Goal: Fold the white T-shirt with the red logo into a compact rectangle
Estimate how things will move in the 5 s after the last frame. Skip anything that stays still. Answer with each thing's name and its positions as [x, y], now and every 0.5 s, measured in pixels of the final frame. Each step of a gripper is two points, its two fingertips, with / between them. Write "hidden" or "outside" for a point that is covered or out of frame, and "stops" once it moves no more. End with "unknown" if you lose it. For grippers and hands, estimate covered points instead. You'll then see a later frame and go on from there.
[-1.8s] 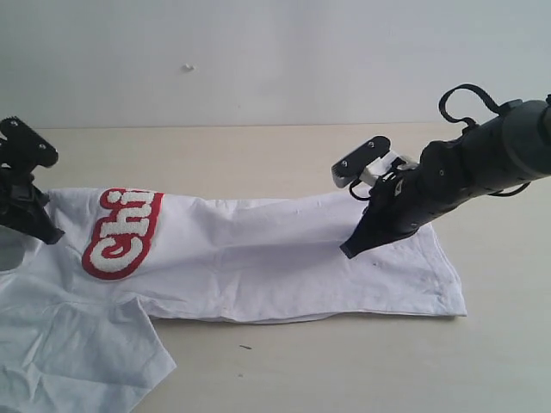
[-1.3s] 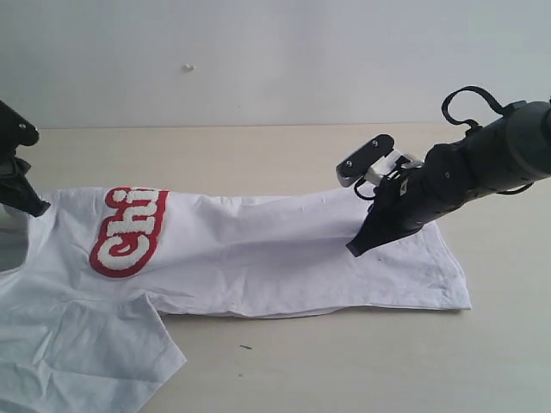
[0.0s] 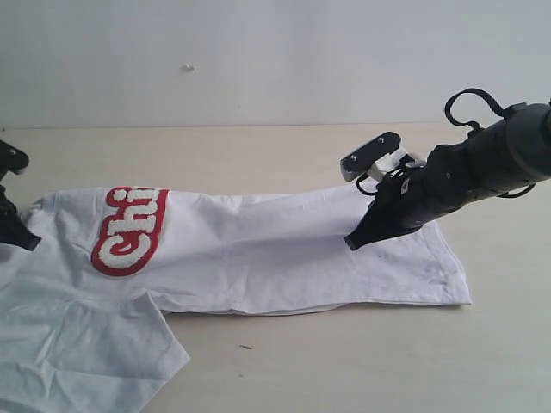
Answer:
white T-shirt with red logo: [191, 272] [191, 271] [191, 270] [191, 270] [191, 270] [191, 270] [191, 270] [197, 268] [210, 262] [222, 257] [234, 251]
robot's left gripper: [13, 224]/[14, 224] [21, 207]/[22, 207] [1, 200]/[1, 200] [60, 276]/[61, 277] [71, 334]/[71, 335] [59, 385]/outside [60, 394]/outside outside [60, 348]/[60, 354] [88, 253]/[88, 258] [147, 201]/[147, 207]
robot's right gripper: [372, 225]/[372, 225] [381, 201]/[381, 201] [398, 198]/[398, 197] [399, 203]/[400, 203] [400, 203]/[401, 203] [401, 206]/[401, 206] [401, 206]/[401, 206] [401, 207]/[401, 207] stops

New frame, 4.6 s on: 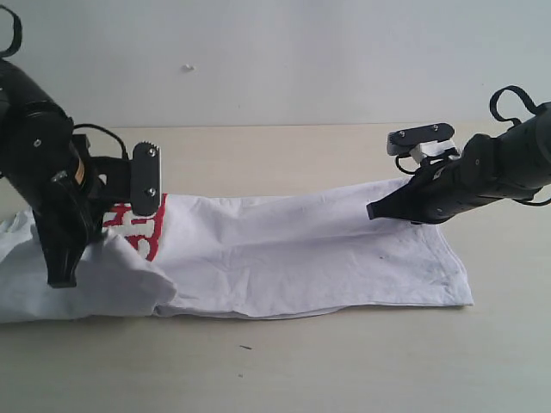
white T-shirt with red logo: [227, 255] [236, 250] [236, 250] [235, 249] [234, 249] [234, 249] [234, 249] [234, 249] [234, 249] [226, 247] [216, 244]
robot's left gripper: [95, 234]/[94, 240] [156, 199]/[156, 217] [103, 202]/[103, 202] [170, 212]/[170, 213] [101, 238]/[101, 239] [54, 290]/[55, 291] [38, 200]/[43, 200] outside/[20, 215] outside/[12, 236] outside/[37, 250] [40, 252]/[47, 250]

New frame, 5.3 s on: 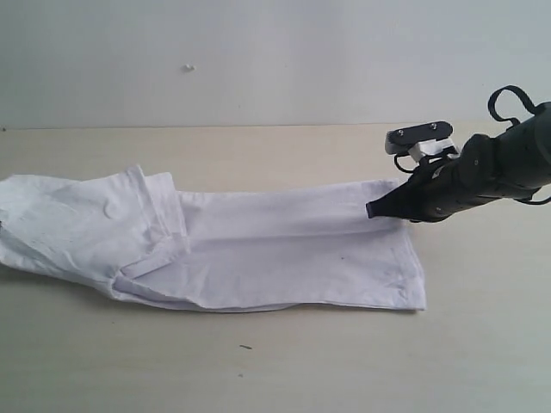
white T-shirt with red logo: [210, 243] [183, 229] [237, 228] [265, 241] [282, 249] [282, 250] [278, 256] stops
robot's left gripper: outside [14, 138]/[21, 135] [181, 107]/[187, 104] [300, 164]/[309, 163] [291, 150]/[315, 151] [235, 224]/[247, 227] [221, 284]/[232, 288] [215, 260]/[226, 264] [228, 212]/[241, 216] [225, 227]/[237, 231] [225, 205]/[238, 209]
robot's right gripper: [401, 208]/[401, 208] [402, 201]/[402, 201] [412, 192]/[412, 192] [429, 187]/[429, 187] [428, 191]/[428, 191] [398, 163]/[398, 163] [361, 190]/[362, 190] [346, 250]/[346, 250] [340, 250]/[341, 250] [316, 302]/[316, 301] [310, 270]/[310, 270]

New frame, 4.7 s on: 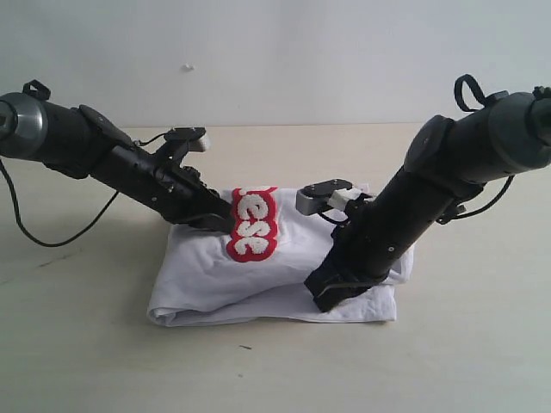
robot's left gripper: [225, 227]/[238, 230] [221, 209]/[233, 214] [218, 228]/[230, 231] [179, 238]/[194, 243] [108, 198]/[129, 204] [78, 199]/[103, 208] [57, 236]/[82, 246] [30, 235]/[56, 245] [31, 236]/[57, 246] outside outside
robot's right gripper: [317, 307]/[318, 307] [312, 249]/[312, 248] [314, 266]/[314, 266] [364, 198]/[364, 198] [392, 174]/[393, 174] [419, 184]/[419, 184] [444, 198]/[444, 198] [454, 210]/[454, 209] stops

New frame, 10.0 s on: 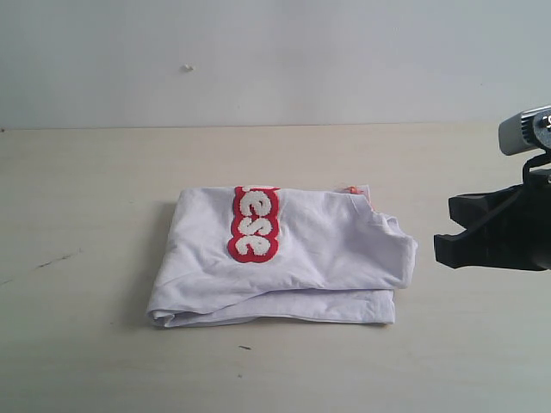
robot's right gripper: [453, 207]/[453, 207] [453, 207]/[453, 207] [466, 213]/[466, 213] outside outside outside outside outside outside stops

